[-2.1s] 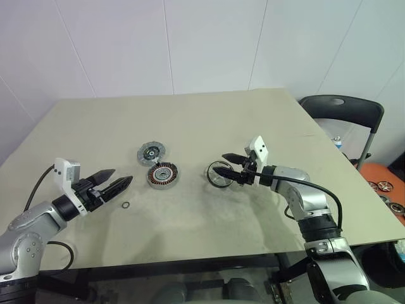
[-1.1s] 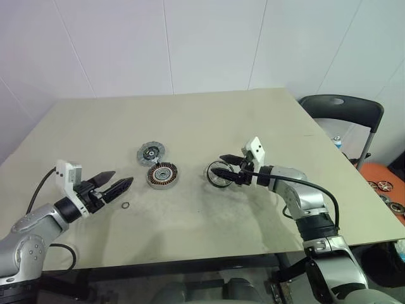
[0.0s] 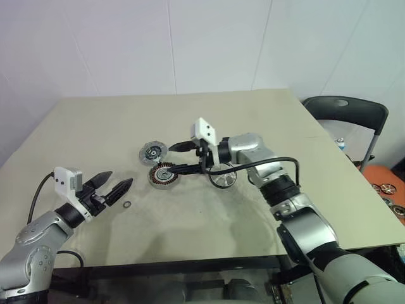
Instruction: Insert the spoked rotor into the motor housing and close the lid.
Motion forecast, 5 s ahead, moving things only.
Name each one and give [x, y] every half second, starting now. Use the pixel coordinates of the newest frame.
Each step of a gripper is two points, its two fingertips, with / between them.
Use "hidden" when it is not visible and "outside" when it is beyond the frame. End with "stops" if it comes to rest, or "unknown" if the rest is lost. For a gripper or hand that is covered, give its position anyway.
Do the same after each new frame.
motor housing with copper coils: [164, 175] [159, 176] [157, 177] [156, 177] [156, 177] [156, 177] [156, 177] [156, 177] [156, 177] [151, 179] [149, 180]
grey lid with circuit board: [153, 153] [149, 154] [146, 155] [145, 155] [145, 155] [145, 155] [145, 155] [145, 155] [145, 155] [140, 157] [137, 157]
small metal washer ring: [127, 205] [123, 205] [120, 207] [119, 208] [119, 208] [119, 208] [119, 208] [119, 208] [119, 208] [115, 210] [112, 211]
spoked rotor: [223, 175] [218, 175] [215, 175] hidden hidden hidden hidden hidden hidden [210, 175] [208, 175]
left gripper: [113, 172]/[133, 179] [110, 177]/[131, 183] [110, 172]/[131, 179] [111, 171]/[132, 176] [111, 172]/[132, 178] [111, 171]/[132, 176] [111, 170]/[132, 175] [111, 169]/[133, 174] [107, 160]/[128, 165] [96, 149]/[117, 159] [96, 154]/[116, 166]
right gripper: [168, 149]/[167, 170] [158, 172]/[160, 193] [151, 174]/[153, 197] [157, 174]/[160, 199] [157, 174]/[159, 200] [153, 175]/[155, 197] [152, 178]/[152, 192] [154, 181]/[155, 189] [155, 181]/[157, 189] [147, 174]/[149, 192] [147, 176]/[153, 189]

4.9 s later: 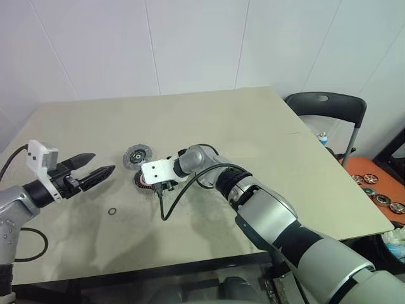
motor housing with copper coils: [149, 180] [149, 180] [150, 179] [149, 181] [172, 185] [179, 189] [172, 192] [169, 200] [168, 201] [170, 203] [170, 204]
grey lid with circuit board: [137, 157] [137, 157] [142, 155] [137, 151] [153, 160] [166, 165] [160, 168] [161, 177] [160, 175] stops
left gripper: [96, 155]/[115, 166] [97, 154]/[117, 165] [96, 153]/[117, 164] [96, 152]/[118, 161] [98, 153]/[120, 162] [99, 152]/[120, 161] [102, 151]/[122, 160] [103, 151]/[123, 160] [105, 150]/[125, 159] [105, 150]/[125, 159] [106, 178]/[125, 190]
right gripper: [146, 175]/[152, 188] [153, 180]/[156, 191] [153, 180]/[156, 189] [153, 182]/[158, 191] [176, 187]/[181, 195] [184, 189]/[187, 199] [177, 191]/[179, 202] [174, 199]/[177, 210] [173, 200]/[175, 212] [170, 201]/[174, 212] [166, 185]/[170, 195]

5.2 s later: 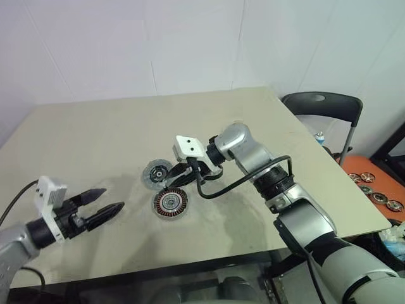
motor housing with copper coils: [170, 204] [175, 201] [175, 201] [177, 202] [179, 203] [180, 204] [181, 205] [181, 205] [181, 205] [178, 205] [177, 205]
grey lid with circuit board: [158, 174] [164, 172] [164, 172] [166, 173] [168, 174] [169, 175] [170, 175] [170, 175] [170, 175] [167, 175] [165, 175]
small metal washer ring: hidden [116, 209] [116, 209] [119, 209] [121, 210] [121, 211] [121, 211] [121, 211] [121, 211] [137, 196] [157, 183]
spoked rotor: [209, 171] [214, 170] [214, 170] [216, 171] [218, 172] [219, 173] [220, 174] [220, 174] [220, 174] [218, 173] [216, 173]
left gripper: [106, 189]/[125, 203] [104, 196]/[129, 203] [102, 200]/[128, 204] [106, 200]/[130, 204] [110, 201]/[134, 206] [113, 204]/[133, 209] [115, 206]/[128, 209] [119, 207]/[126, 210] [122, 208]/[126, 210] [137, 193]/[140, 195] [157, 180]/[160, 183]
right gripper: [164, 179]/[168, 187] [168, 174]/[170, 185] [172, 175]/[174, 184] [175, 173]/[176, 182] [177, 171]/[177, 181] stops

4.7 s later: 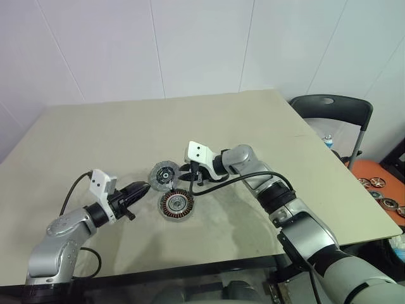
small metal washer ring: [147, 186] [164, 181] [172, 193] [176, 200] [177, 201] [177, 202] stops
left gripper: [147, 182]/[150, 186] [164, 178]/[167, 182] [172, 189]/[174, 194] [176, 195]/[179, 201] [178, 195]/[180, 201] [177, 195]/[182, 204] [176, 194]/[183, 206] [175, 192]/[184, 207] [156, 187]/[165, 200] [131, 180]/[142, 191] [123, 181]/[135, 190]
right gripper: [179, 169]/[178, 178] [178, 169]/[177, 178] [179, 171]/[178, 180] [179, 172]/[178, 180] [180, 172]/[179, 180] [181, 172]/[180, 180] [181, 172]/[180, 180] [181, 172]/[180, 181] [179, 174]/[178, 182] [185, 186]/[184, 192] [184, 196]/[183, 200]

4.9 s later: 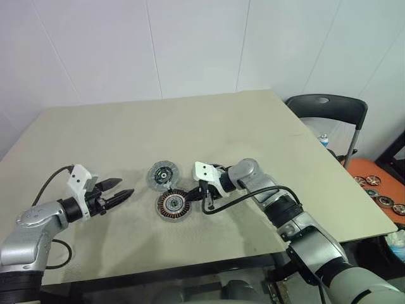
left gripper: [122, 180]/[134, 189] [128, 185]/[140, 195] [131, 187]/[143, 197] [131, 186]/[143, 196] [131, 184]/[143, 194] [132, 183]/[144, 193] [133, 182]/[145, 192] [137, 184]/[147, 197] [140, 189]/[147, 206] [144, 183]/[152, 200] [146, 187]/[155, 204]
right gripper: [186, 196]/[185, 200] [178, 197]/[177, 201] [173, 198]/[172, 202] [169, 191]/[168, 195] [170, 192]/[170, 195] [179, 168]/[179, 172] [210, 155]/[206, 161] [223, 168]/[218, 174] [215, 187]/[214, 189] [214, 182]/[215, 185] [212, 177]/[214, 181]

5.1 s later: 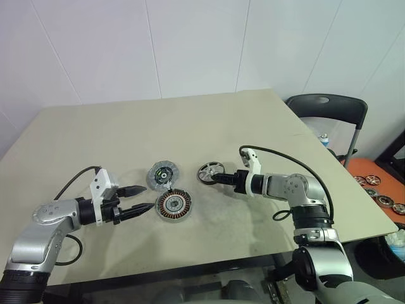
spoked rotor: [211, 173] [209, 173] [202, 179] [188, 192] [175, 203] [167, 201] [173, 202] stops
left gripper: [147, 188]/[155, 205] [148, 187]/[156, 204] [148, 188]/[156, 204] [146, 190]/[155, 207] [145, 193]/[153, 211] [137, 199]/[145, 217] [137, 198]/[146, 215] [137, 197]/[146, 214] [138, 196]/[147, 213] [139, 194]/[148, 211] [137, 193]/[147, 208]
right gripper: [211, 177]/[214, 181] [213, 177]/[215, 181] [208, 181]/[211, 185] [195, 190]/[198, 193] [183, 198]/[186, 200] [173, 194]/[177, 196] [180, 196]/[184, 198] [182, 196]/[185, 198] [179, 194]/[181, 197] [169, 193]/[171, 196] [161, 199]/[163, 202]

